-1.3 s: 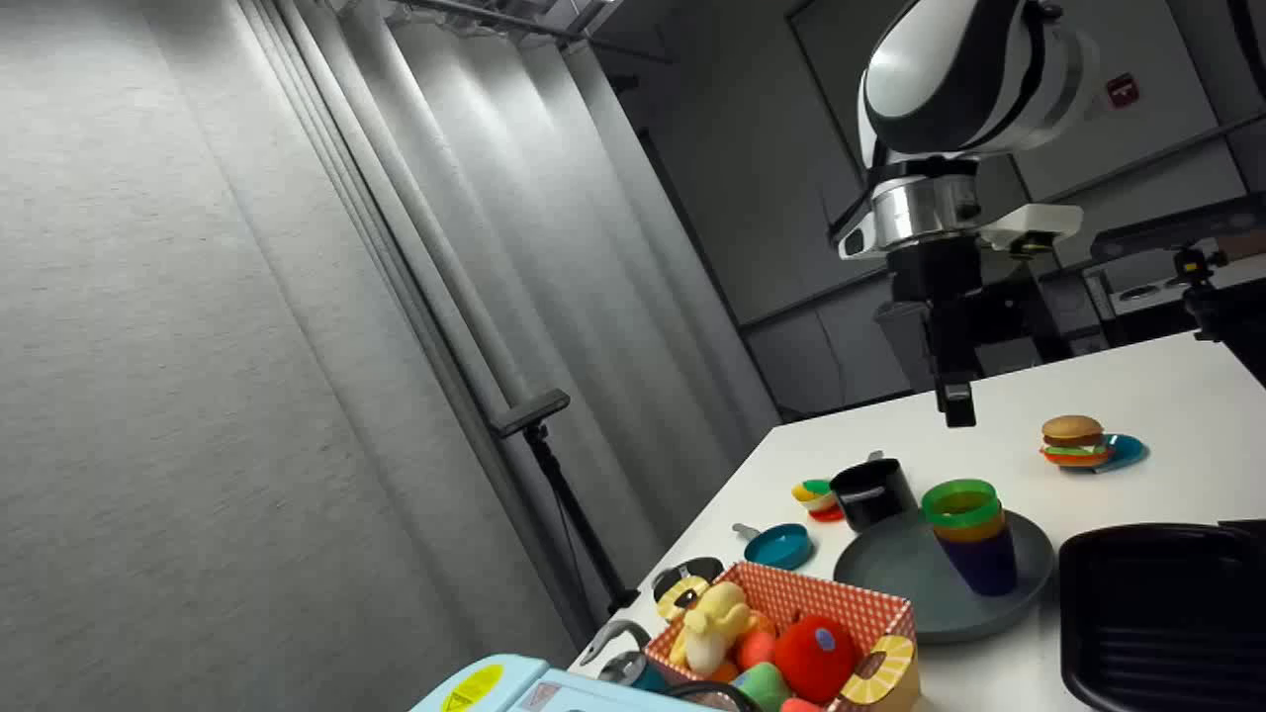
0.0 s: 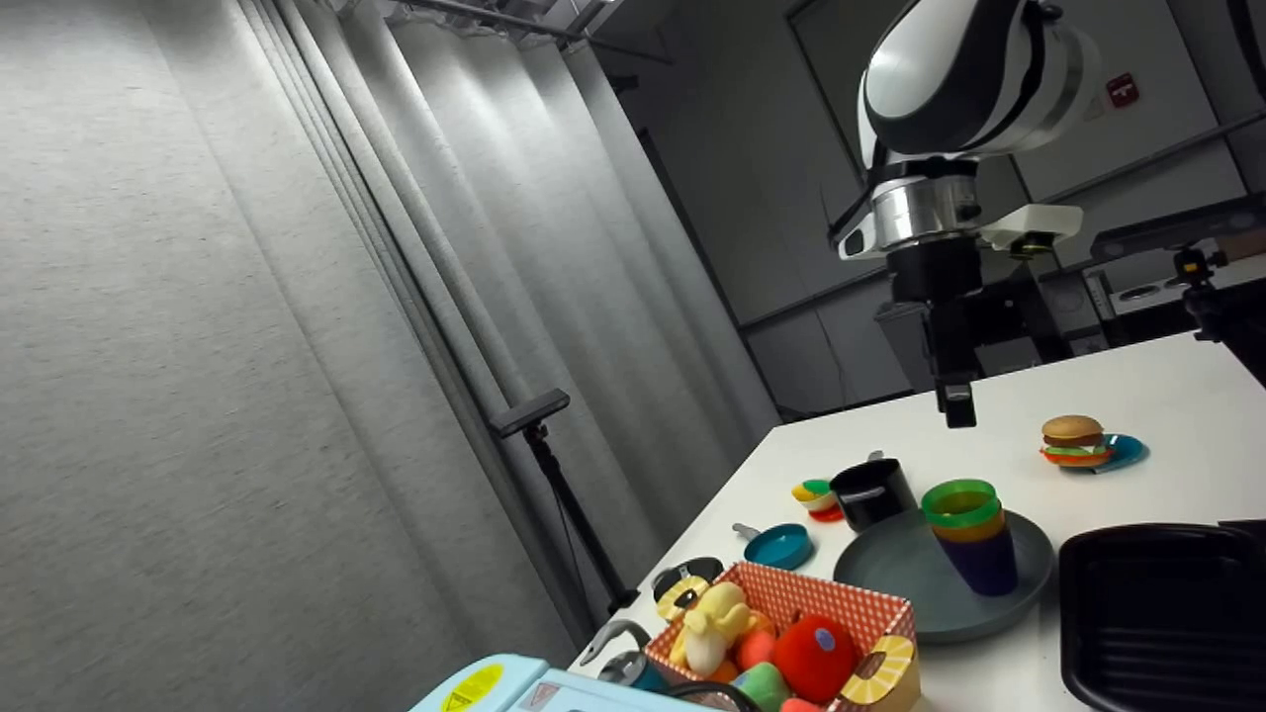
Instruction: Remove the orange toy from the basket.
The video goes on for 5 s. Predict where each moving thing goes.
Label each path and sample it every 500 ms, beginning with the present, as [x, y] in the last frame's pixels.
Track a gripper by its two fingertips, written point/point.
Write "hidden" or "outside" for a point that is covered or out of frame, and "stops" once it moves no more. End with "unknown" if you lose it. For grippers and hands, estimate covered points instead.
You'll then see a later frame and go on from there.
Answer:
gripper: [954, 410]/[965, 426] [967, 431]/[981, 450] [990, 472]/[1015, 497] [1002, 522]/[1049, 553] [949, 535]/[1010, 577] [866, 521]/[918, 570] [823, 518]/[868, 569] [824, 520]/[870, 571] [808, 537]/[851, 591] [801, 545]/[839, 599] [793, 572]/[833, 626]

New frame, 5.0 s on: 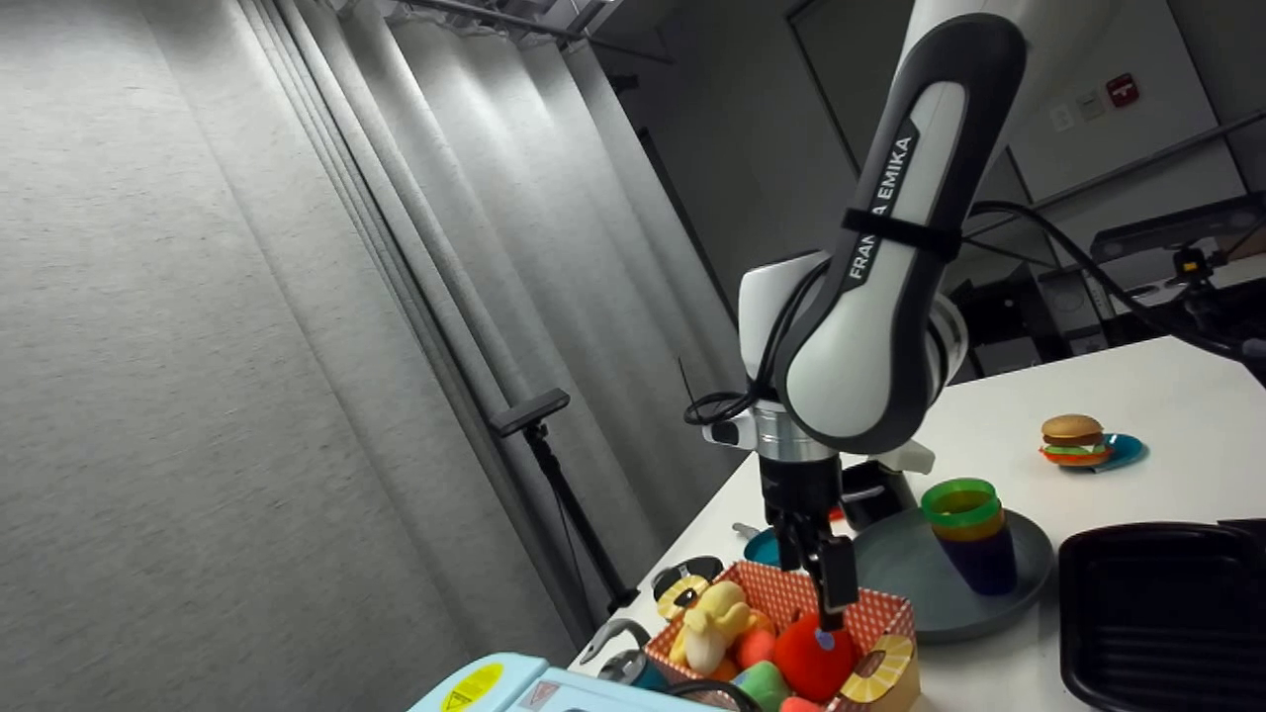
red-orange plush ball: [817, 659] [817, 659] [817, 660] [812, 661] [759, 626] [747, 551] [760, 471] [804, 451] [824, 480] [925, 531] [935, 521]
plush pineapple slice: [882, 674] [882, 674] [882, 674] [879, 678] [859, 701] stops
green plush toy: [760, 690] [760, 690] [760, 690] [755, 692] [727, 683] [732, 692] [748, 706] stops
gripper: [793, 572]/[833, 626] [799, 591]/[837, 646] [804, 609]/[841, 662] [806, 632]/[822, 657] [769, 623]/[775, 633] [719, 535]/[724, 544] [764, 456]/[768, 465] [806, 439]/[810, 447] [799, 444]/[815, 476] [794, 436]/[818, 488] [794, 440]/[819, 493]

